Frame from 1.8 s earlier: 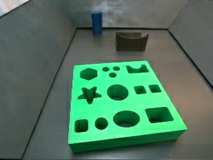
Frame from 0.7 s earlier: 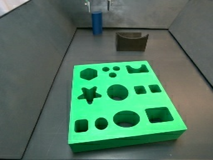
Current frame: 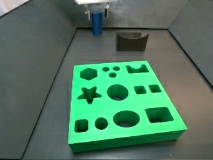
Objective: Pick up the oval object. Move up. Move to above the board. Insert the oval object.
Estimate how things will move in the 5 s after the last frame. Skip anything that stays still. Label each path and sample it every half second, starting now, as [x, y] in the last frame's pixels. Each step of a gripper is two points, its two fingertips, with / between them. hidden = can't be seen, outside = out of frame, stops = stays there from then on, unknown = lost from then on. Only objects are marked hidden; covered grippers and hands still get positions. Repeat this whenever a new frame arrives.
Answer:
blue oval peg: [97, 23] [98, 22] [97, 22] [97, 18] [96, 10] [93, 5] [92, 2] hidden hidden hidden hidden
gripper: [106, 17]/[91, 20] [102, 19]/[95, 20] [101, 17]/[94, 18] [101, 16]/[94, 17] [101, 5]/[93, 6] outside outside outside outside outside outside

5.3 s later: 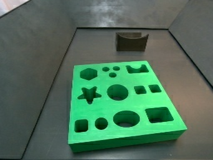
blue oval peg: hidden [107, 2] [105, 4] [106, 9] [111, 15] [115, 24] [126, 37] [129, 56] [131, 73] [129, 84] [130, 93]
gripper: outside outside outside outside outside [132, 6]/[104, 6] [143, 32]/[114, 32] [146, 54]/[119, 53] [146, 70]/[120, 69] [144, 83]/[119, 81] [144, 91]/[121, 90]

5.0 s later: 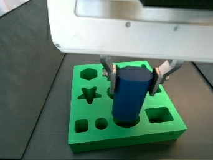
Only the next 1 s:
blue oval peg: [130, 93] [129, 96] [131, 100]
gripper: [144, 91]/[121, 90] [142, 94]/[119, 92] [144, 98]/[122, 97]

